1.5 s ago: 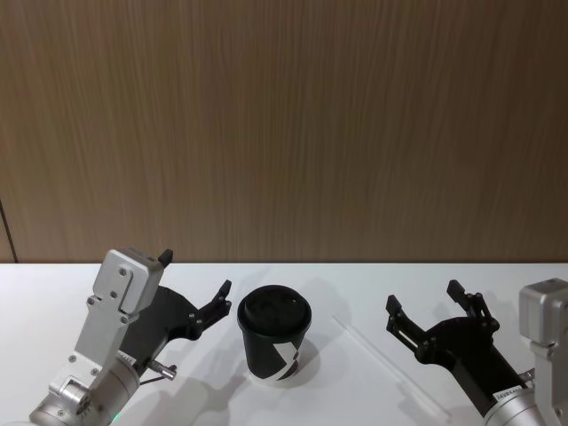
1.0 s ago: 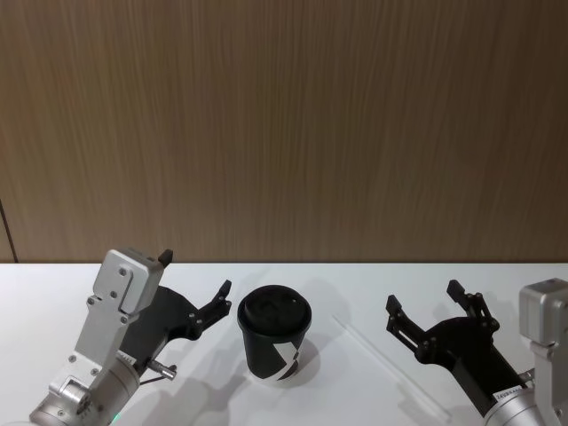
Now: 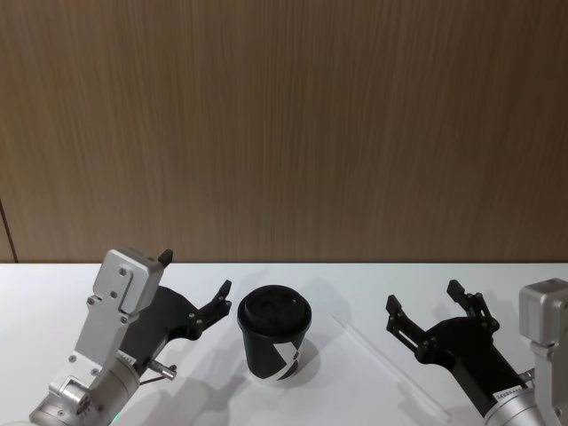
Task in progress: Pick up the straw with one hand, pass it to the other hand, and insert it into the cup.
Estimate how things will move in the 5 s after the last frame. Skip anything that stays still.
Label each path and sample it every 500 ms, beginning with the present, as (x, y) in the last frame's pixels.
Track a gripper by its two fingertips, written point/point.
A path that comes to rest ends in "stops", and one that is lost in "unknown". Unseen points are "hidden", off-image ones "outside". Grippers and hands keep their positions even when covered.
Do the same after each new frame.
robot's right gripper: (393, 299)/(452, 283) (393, 299)/(452, 283) (390, 316)/(445, 290) (406, 339)/(456, 311) (411, 358)/(456, 331) (406, 369)/(449, 343) (402, 374)/(444, 349) (398, 377)/(440, 353) (397, 381)/(439, 357) (404, 380)/(432, 365) (416, 381)/(424, 376)

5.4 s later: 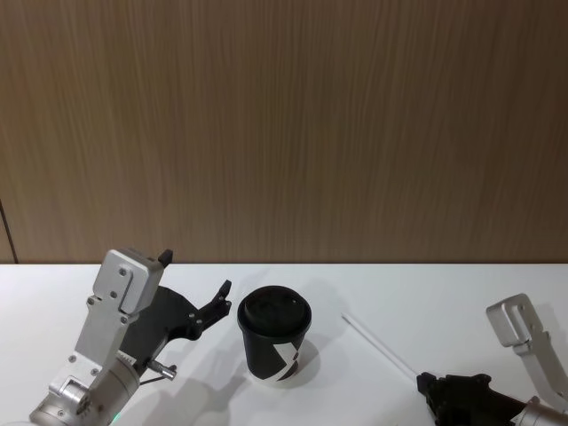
white straw: (398, 359) (406, 323) (415, 271) (419, 217) (404, 178) (378, 159) (349, 164) (329, 176) (312, 187) (294, 198) (286, 203)
robot's left gripper: (170, 251)/(226, 282) (170, 251)/(226, 282) (170, 251)/(226, 282) (175, 246)/(231, 278) (190, 227)/(248, 263) (203, 218)/(262, 254) (217, 201)/(273, 234) (223, 189)/(273, 217) (227, 189)/(271, 214) (230, 190)/(271, 212) (241, 187)/(280, 206)
robot's right gripper: (421, 383)/(423, 382) (431, 358)/(432, 357) (443, 302)/(444, 302) (447, 256)/(449, 255) (432, 227)/(434, 227) (402, 221)/(404, 220) (372, 231)/(374, 230) (355, 243)/(356, 242) (339, 252)/(341, 251) (325, 262)/(327, 262) (318, 267)/(319, 266)

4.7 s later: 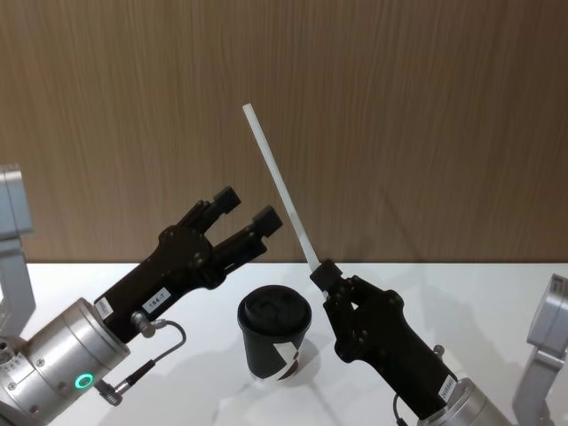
white straw: (288, 202) (285, 204) (282, 205) (279, 206) (274, 208) (264, 204) (253, 199) (242, 197) (232, 196) (240, 194) (252, 192)
robot's left gripper: (234, 189)/(274, 210) (246, 184)/(284, 203) (264, 180)/(301, 196) (285, 183)/(309, 193) (283, 185)/(290, 188) (270, 180)/(271, 181) (262, 178)/(263, 179) (243, 180)/(245, 181) (236, 174)/(238, 175) (252, 168)/(254, 170) (261, 170)/(263, 172)
robot's right gripper: (321, 265)/(322, 264) (317, 268)/(319, 267) (316, 268)/(317, 267) (316, 269)/(317, 268) (316, 269)/(317, 268) (311, 269)/(318, 264) (299, 273)/(324, 255) (291, 282)/(333, 250) stops

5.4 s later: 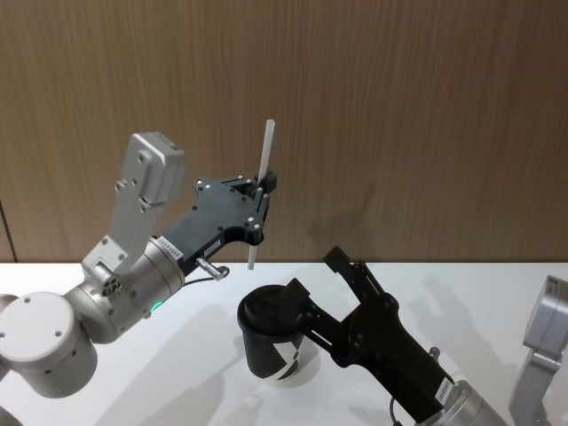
white straw: (261, 194) (275, 196) (285, 206) (291, 211) (294, 209) (293, 207) (291, 208) (292, 211) (292, 215) stops
robot's left gripper: (270, 172)/(272, 174) (284, 174)/(286, 175) (295, 183)/(296, 184) (300, 190)/(302, 191) (303, 188)/(305, 189) (302, 185)/(304, 186) (300, 188)/(302, 189) (298, 193)/(300, 194) (300, 196)/(302, 197) stops

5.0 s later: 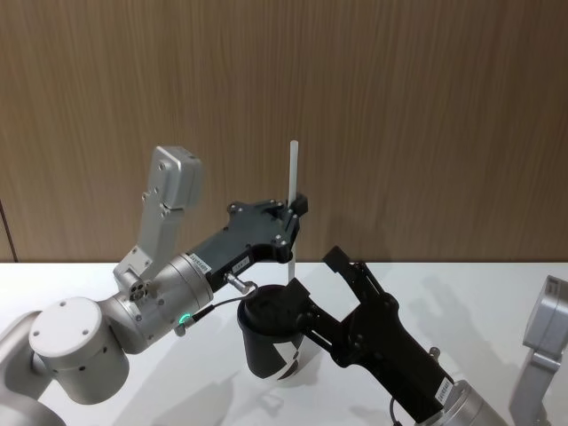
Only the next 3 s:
white straw: (292, 218) (292, 224) (289, 241) (287, 269) (290, 275) stops
robot's left gripper: (302, 197)/(303, 198) (302, 203)/(304, 204) (297, 208)/(302, 211) (284, 205)/(309, 221) (260, 195)/(306, 223) (231, 205)/(281, 236) (209, 231)/(261, 264)

